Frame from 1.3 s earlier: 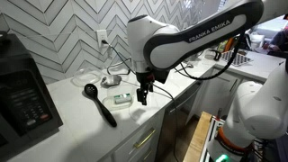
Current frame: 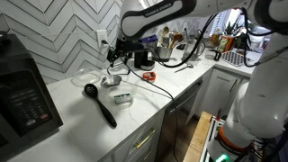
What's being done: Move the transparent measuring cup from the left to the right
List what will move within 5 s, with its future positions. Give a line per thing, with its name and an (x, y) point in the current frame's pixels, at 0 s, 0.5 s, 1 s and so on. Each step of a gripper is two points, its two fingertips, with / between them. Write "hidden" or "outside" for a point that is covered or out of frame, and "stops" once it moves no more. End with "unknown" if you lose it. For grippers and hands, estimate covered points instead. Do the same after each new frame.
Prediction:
transparent measuring cup: (109, 81) (109, 81) (109, 81) (109, 81) (109, 81) (109, 80) (110, 75) (115, 68) (145, 59) (162, 61) (179, 60)
gripper: (125, 64)/(113, 66) (116, 71)/(104, 72) (117, 73)/(105, 77) (115, 74)/(105, 79) (113, 74)/(103, 79) (111, 77)/(104, 81) (108, 78)/(108, 78) (113, 64)/(112, 65) (143, 57)/(143, 57) (166, 59)/(165, 59) (174, 57)/(174, 57)

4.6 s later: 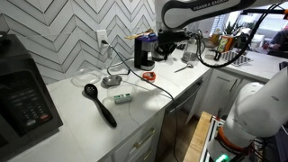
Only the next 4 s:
transparent measuring cup: (165, 62) (183, 59) (195, 57) (198, 57) (201, 59) (201, 63) (199, 64) (195, 67) (193, 69)
gripper: (166, 59)/(166, 59) (179, 56)/(179, 56) (198, 54)/(198, 54) (197, 54)/(196, 54) (200, 59)/(200, 59) (203, 61)/(203, 61) (199, 62)/(199, 62) (196, 65)/(196, 65) (194, 67)/(194, 67)

